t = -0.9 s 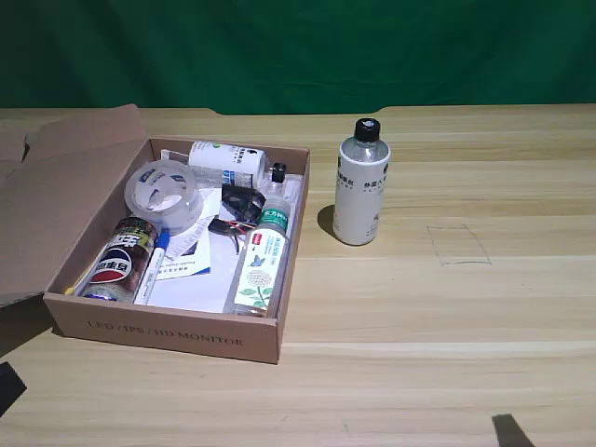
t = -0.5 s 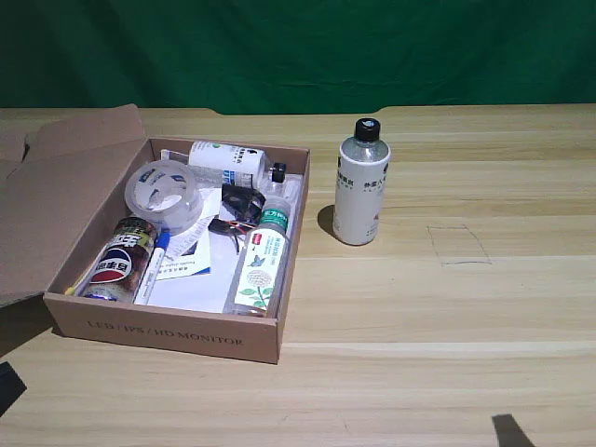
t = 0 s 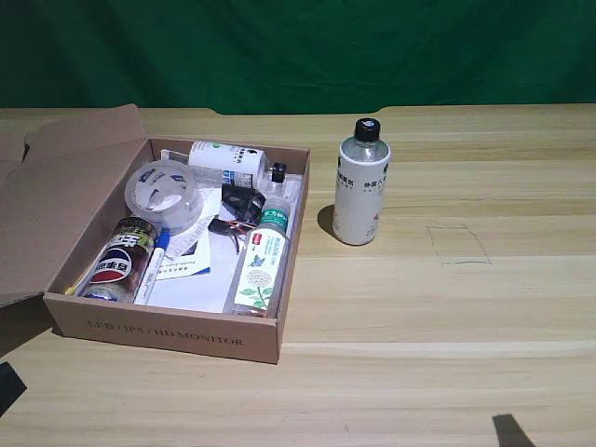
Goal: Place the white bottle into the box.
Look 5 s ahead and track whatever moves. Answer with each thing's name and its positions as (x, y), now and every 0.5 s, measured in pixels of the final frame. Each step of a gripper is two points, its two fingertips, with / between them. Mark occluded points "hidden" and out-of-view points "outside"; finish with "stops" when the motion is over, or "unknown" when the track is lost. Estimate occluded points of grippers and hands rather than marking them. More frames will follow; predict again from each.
white bottle with black cap: (360, 184) (360, 184) (360, 184) (360, 184) (360, 184) (360, 184) (360, 184) (360, 184) (358, 179) (356, 173) (346, 163)
gripper: outside outside (568, 274)/outside (510, 208)/(568, 198) (410, 186)/(454, 173) (359, 183)/(404, 171) (352, 160)/(397, 151) (347, 167)/(391, 160) (338, 183)/(380, 179) (335, 184)/(370, 180) (329, 183)/(362, 179)

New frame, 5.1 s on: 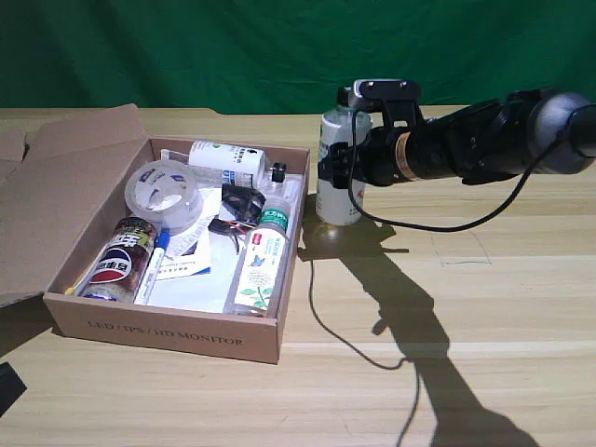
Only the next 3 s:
white bottle with black cap: (343, 160) (264, 144) (223, 161) (211, 196) (199, 231) (197, 239) (195, 240)
gripper: (325, 171)/(359, 166) (246, 156)/(278, 147) (205, 183)/(242, 165) (205, 179)/(245, 160) (262, 82)/(265, 81) outside outside

